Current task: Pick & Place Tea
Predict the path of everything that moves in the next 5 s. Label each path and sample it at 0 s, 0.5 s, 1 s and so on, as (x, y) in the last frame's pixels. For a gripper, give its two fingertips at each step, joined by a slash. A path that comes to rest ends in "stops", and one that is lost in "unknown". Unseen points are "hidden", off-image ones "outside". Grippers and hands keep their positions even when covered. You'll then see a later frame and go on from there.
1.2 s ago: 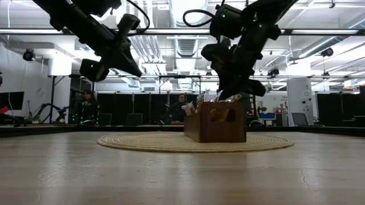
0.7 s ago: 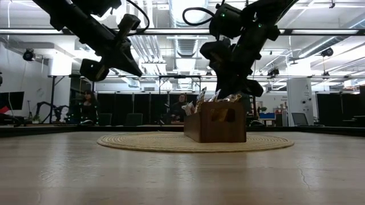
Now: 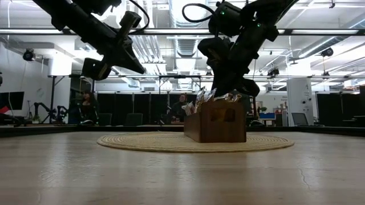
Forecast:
robot's left gripper: (144, 68)/(144, 68) (154, 68)/(154, 68) (156, 70)/(156, 70) (156, 69)/(156, 69) (157, 69)/(157, 69) (157, 69)/(157, 69) (157, 68)/(157, 68) (159, 34)/(159, 34) (156, 29)/(156, 29) (142, 19)/(142, 19) (108, 12)/(108, 12)
robot's right gripper: (211, 100)/(211, 100) (209, 97)/(209, 97) (210, 96)/(210, 96) (205, 80)/(205, 80) (197, 86)/(197, 86) (198, 94)/(198, 94) (198, 66)/(198, 66) (217, 25)/(217, 25) (244, 32)/(244, 32) (252, 5)/(252, 5) (274, 37)/(274, 37)

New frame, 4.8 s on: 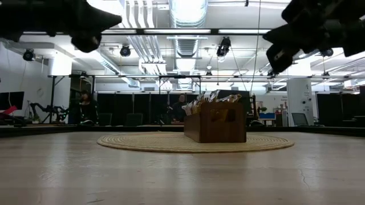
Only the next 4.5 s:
robot's left gripper: (121, 14)/(121, 14) (98, 21)/(98, 21) (96, 35)/(96, 35) (94, 54)/(94, 54) (97, 53)/(97, 53) (92, 66)/(92, 66) (93, 70)/(93, 70) stops
robot's right gripper: (264, 35)/(264, 35) (287, 36)/(287, 36) (295, 31)/(295, 31) (310, 54)/(310, 54) (296, 58)/(296, 58) (296, 54)/(296, 54) stops

